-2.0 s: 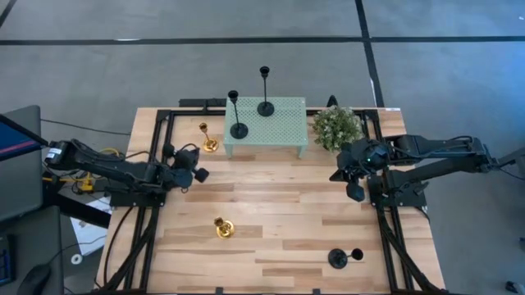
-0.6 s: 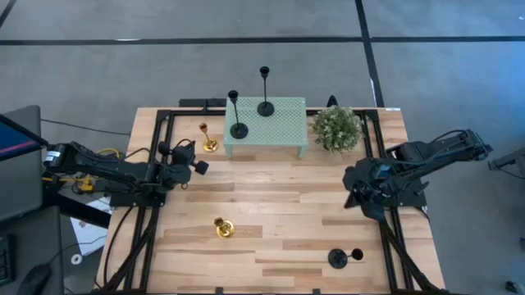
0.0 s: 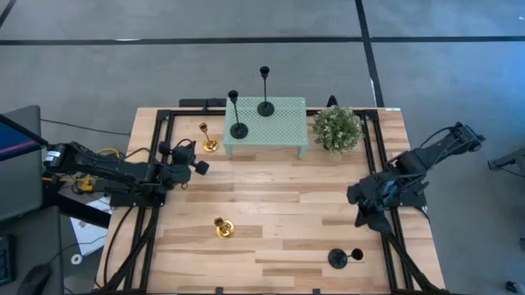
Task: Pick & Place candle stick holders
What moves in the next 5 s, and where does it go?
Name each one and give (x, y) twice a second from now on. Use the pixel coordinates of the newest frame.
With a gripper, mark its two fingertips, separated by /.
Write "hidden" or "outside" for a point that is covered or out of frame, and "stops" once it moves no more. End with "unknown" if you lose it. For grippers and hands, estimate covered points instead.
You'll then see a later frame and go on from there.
robot's right gripper: (357, 227)/(357, 227) (367, 237)/(367, 237) (358, 248)/(358, 248) (356, 260)/(355, 252) (354, 263)/(353, 251) (356, 270)/(353, 260) (370, 269)/(367, 262) (368, 262)/(366, 256) (358, 258)/(355, 248) (352, 264)/(348, 249) (349, 264)/(347, 257)

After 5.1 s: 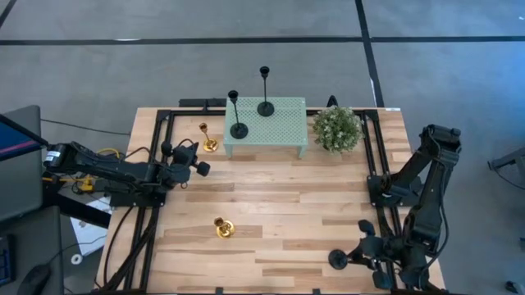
black candlestick holder: (345, 257) (335, 252) (322, 227) (312, 196) (304, 167) (295, 137) (292, 117) stops
robot's right gripper: (348, 262)/(348, 258) (339, 246)/(339, 246) (325, 218)/(325, 218) (317, 184)/(317, 184) (309, 142)/(309, 142) (291, 119)/(291, 119) (292, 107)/(292, 107) stops

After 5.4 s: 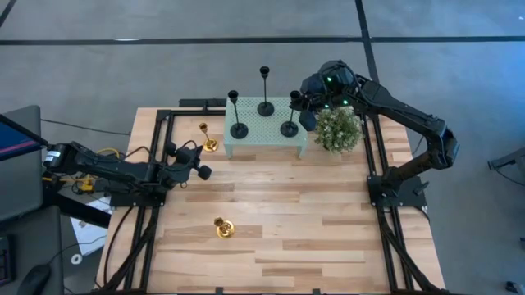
robot's right gripper: (290, 107)/(290, 104) (290, 111)/(292, 106) (292, 114)/(296, 105) (303, 114)/(306, 105) (319, 135)/(320, 130) (327, 142)/(327, 142) (316, 160)/(316, 160) (312, 175)/(312, 175) (313, 179)/(313, 179) stops

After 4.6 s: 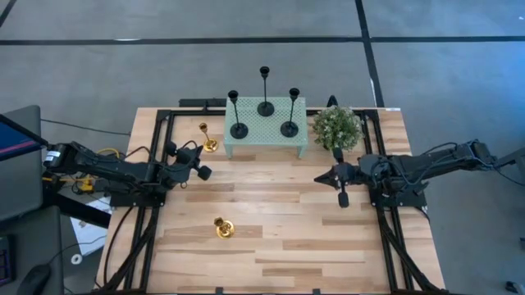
robot's left gripper: (203, 146)/(203, 146) (203, 146)/(203, 146) (200, 144)/(204, 146) (198, 142)/(208, 149) (196, 142)/(209, 149) (193, 138)/(206, 143) (195, 134)/(207, 139) (196, 129)/(208, 133) (198, 129)/(207, 132) (203, 131)/(204, 131) (207, 137)/(208, 138)

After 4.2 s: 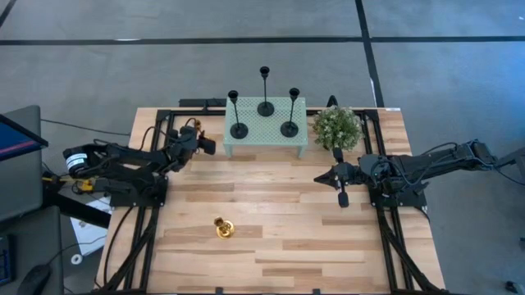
gold candlestick holder: (204, 136) (205, 133) (206, 130) (208, 127) (212, 114) (216, 102) (221, 89) (229, 94) (234, 97) (237, 99) (239, 100)
robot's left gripper: (200, 130)/(205, 131) (207, 134)/(208, 134) (206, 136)/(207, 137) (208, 122)/(209, 123) (209, 102)/(210, 102) (213, 90)/(213, 90) (224, 86)/(224, 86) (232, 91)/(233, 91) (237, 94)/(237, 95) (241, 96)/(241, 96) (243, 99)/(244, 99)

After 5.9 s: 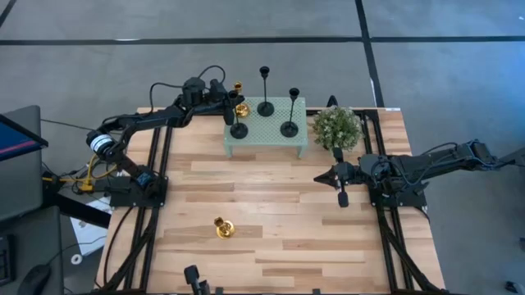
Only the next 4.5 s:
robot's left gripper: (244, 98)/(245, 100) (243, 94)/(244, 96) (242, 94)/(244, 96) (242, 94)/(244, 96) (243, 94)/(244, 96) (242, 94)/(244, 96) (243, 94)/(247, 100) (240, 90)/(245, 97) (233, 88)/(238, 95) (228, 101)/(232, 107)

